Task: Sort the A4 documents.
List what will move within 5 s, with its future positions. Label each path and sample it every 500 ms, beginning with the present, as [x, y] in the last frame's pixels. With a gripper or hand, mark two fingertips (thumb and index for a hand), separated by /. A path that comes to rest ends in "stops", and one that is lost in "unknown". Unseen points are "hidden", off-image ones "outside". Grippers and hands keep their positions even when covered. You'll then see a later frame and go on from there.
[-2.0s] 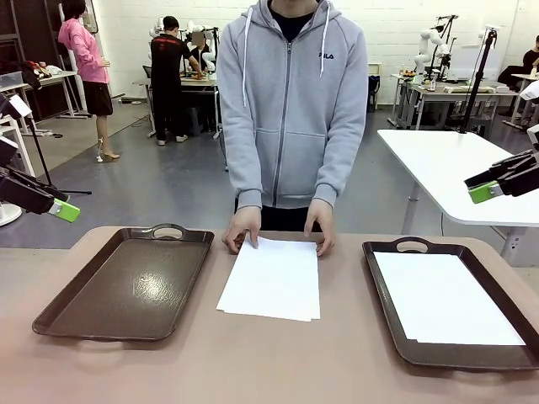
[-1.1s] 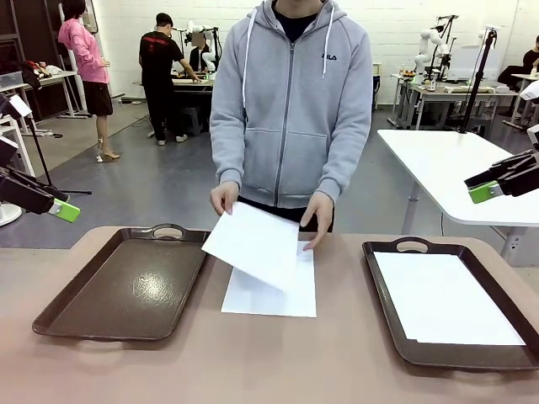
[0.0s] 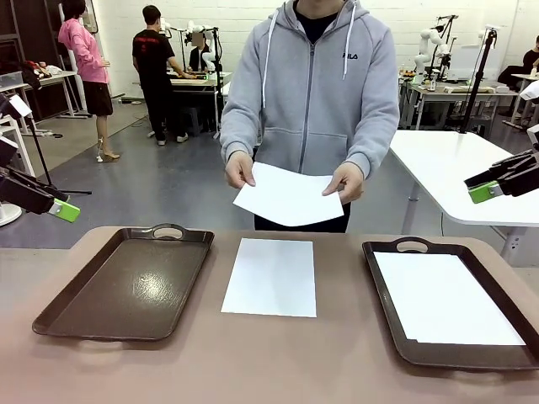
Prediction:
white A4 sheet: [289, 195] [285, 186] [280, 178] [280, 175] [281, 176] [282, 178] [279, 180] [276, 180] [274, 180] stops
hand on the left: [253, 185]/[243, 189] [246, 183]/[236, 186] [241, 179]/[231, 182] [242, 177]/[230, 180] [243, 177]/[231, 180] [244, 178]/[232, 181] [240, 181]/[228, 184] [237, 182]/[225, 185] [235, 183]/[222, 186] stops
hand on the right: [323, 194]/[334, 199] [323, 185]/[329, 193] [382, 199]/[396, 213] [435, 216]/[457, 235] [444, 221]/[468, 241] [446, 222]/[469, 243] [442, 220]/[466, 240] stops
robot's right gripper: [468, 187]/[471, 197] [468, 187]/[471, 197] [468, 187]/[471, 197] [468, 187]/[471, 197] [468, 187]/[471, 197] [468, 187]/[471, 197] [468, 187]/[471, 197] [459, 190]/[463, 196] [399, 181]/[398, 173] [356, 186]/[350, 162] [333, 184]/[324, 159]

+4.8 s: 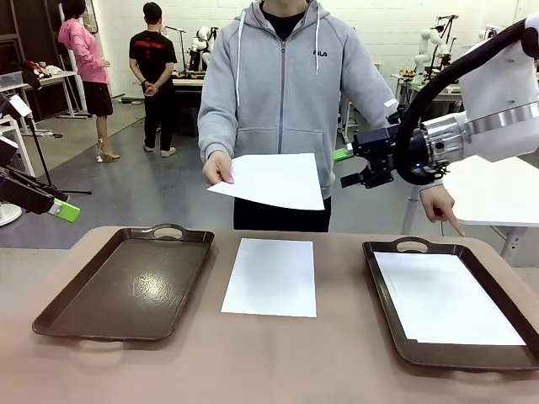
white A4 sheet: [270, 179] [271, 181] [271, 183] [268, 183] [267, 183] [267, 181] [267, 181] [267, 183] [277, 183] [303, 182] [329, 181]
hand on the left: [232, 182]/[219, 186] [232, 183]/[219, 187] [232, 184]/[219, 188] [230, 184]/[217, 187] [228, 183]/[216, 187] [228, 181]/[216, 186] [229, 180]/[216, 186] [228, 181]/[218, 187] [226, 187]/[218, 194] [224, 201]/[217, 207] [222, 215]/[216, 220]
hand on the right: [439, 217]/[464, 236] [440, 217]/[466, 237] [440, 217]/[466, 237] [440, 218]/[466, 237] [440, 218]/[466, 237] [440, 218]/[466, 237] [434, 219]/[458, 239] [428, 219]/[450, 240] [424, 220]/[445, 240] stops
robot's right gripper: [342, 183]/[334, 158] [321, 194]/[313, 168] [307, 187]/[302, 158] [297, 187]/[293, 163] [294, 182]/[292, 169] [294, 177]/[294, 175] [295, 177]/[295, 176] [294, 177]/[294, 176] [294, 177]/[294, 176] [294, 177]/[294, 176] [313, 169]/[313, 169]

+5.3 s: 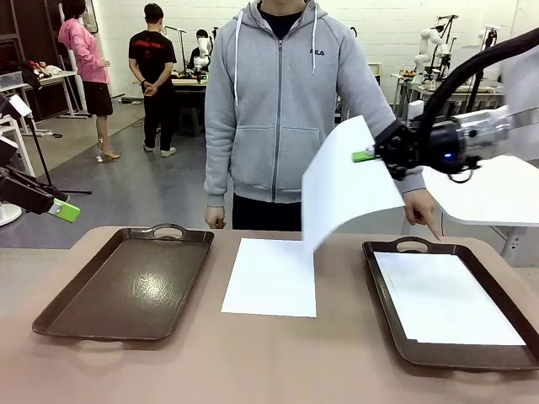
white A4 sheet: [345, 181] [393, 213] [414, 238] [424, 252] [428, 261] [420, 265] [422, 272] [431, 282] [437, 288] [441, 292] [442, 293]
robot's right gripper: [355, 161]/[355, 161] [399, 184]/[398, 184] [419, 211]/[419, 211] [433, 229]/[433, 229] [433, 234]/[433, 234] [426, 238]/[426, 238] [437, 256]/[437, 255] [444, 264]/[444, 264] [455, 270]/[455, 269] [455, 272]/[455, 272] [463, 278]/[455, 273]

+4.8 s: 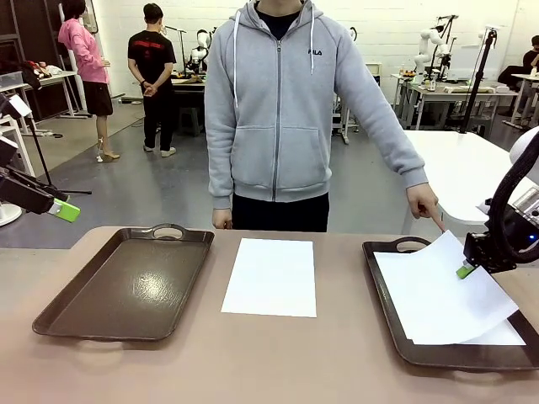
hand on the right: [424, 212]/[445, 231] [424, 214]/[446, 233] [416, 210]/[427, 224] [332, 214]/[339, 222] [333, 210]/[338, 217] [333, 214]/[339, 221] [364, 219]/[361, 225] [335, 228]/[344, 232] [334, 228]/[343, 232] [331, 227]/[338, 232] [330, 227]/[338, 232]
robot's right gripper: [461, 276]/[459, 275] [467, 278]/[451, 267] [481, 277]/[452, 259] [492, 274]/[460, 257] [486, 268]/[456, 249] [485, 267]/[455, 248] [485, 267]/[455, 248] [485, 267]/[455, 248] [504, 233]/[474, 219] [496, 191]/[475, 187] [493, 181]/[485, 184]

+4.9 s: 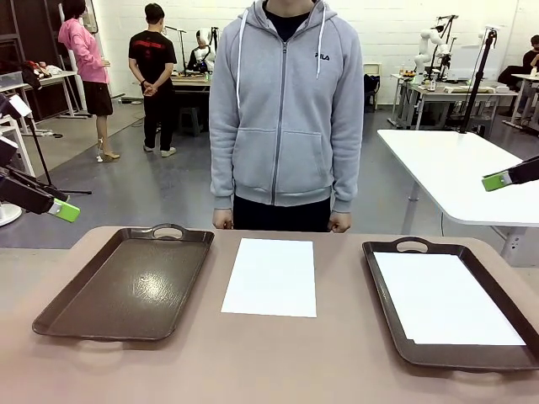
white A4 sheet: [272, 277] [272, 277] [272, 277] [272, 277] [272, 277] [270, 274] [272, 259] [284, 213] [293, 197] [296, 187] [294, 180]
hand on the left: [230, 226]/[222, 229] [230, 226]/[222, 229] [233, 233]/[225, 239] [236, 239]/[227, 249] [238, 245]/[229, 258] [243, 246]/[231, 256] [248, 231]/[236, 236] [259, 196]/[246, 199] [264, 184]/[250, 189] [259, 177]/[251, 185] [202, 195]/[188, 209]
hand on the right: [330, 227]/[338, 232] [330, 227]/[338, 232] [323, 233]/[331, 244] [316, 238]/[324, 255] [309, 244]/[318, 267] [307, 244]/[313, 264] [305, 239]/[312, 253] [315, 207]/[325, 217] [322, 190]/[335, 201] [322, 186]/[337, 194] [322, 185]/[337, 189]

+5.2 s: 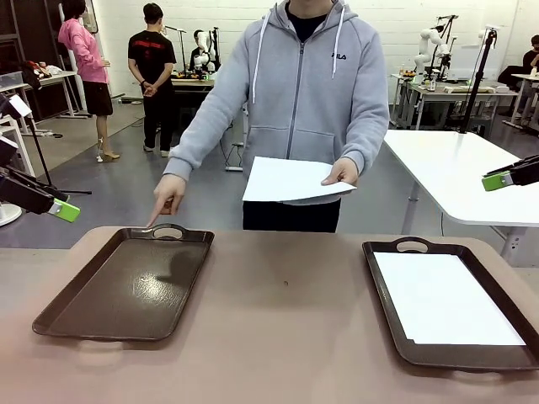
robot's left gripper: [75, 215]/[66, 202] [75, 215]/[66, 202] [75, 215]/[66, 202] [75, 215]/[66, 202] [82, 213]/[72, 202] [126, 186]/[116, 189] [202, 166]/[188, 184] [223, 152]/[211, 176] [242, 156]/[235, 183] [255, 154]/[249, 184] [259, 158]/[256, 180]

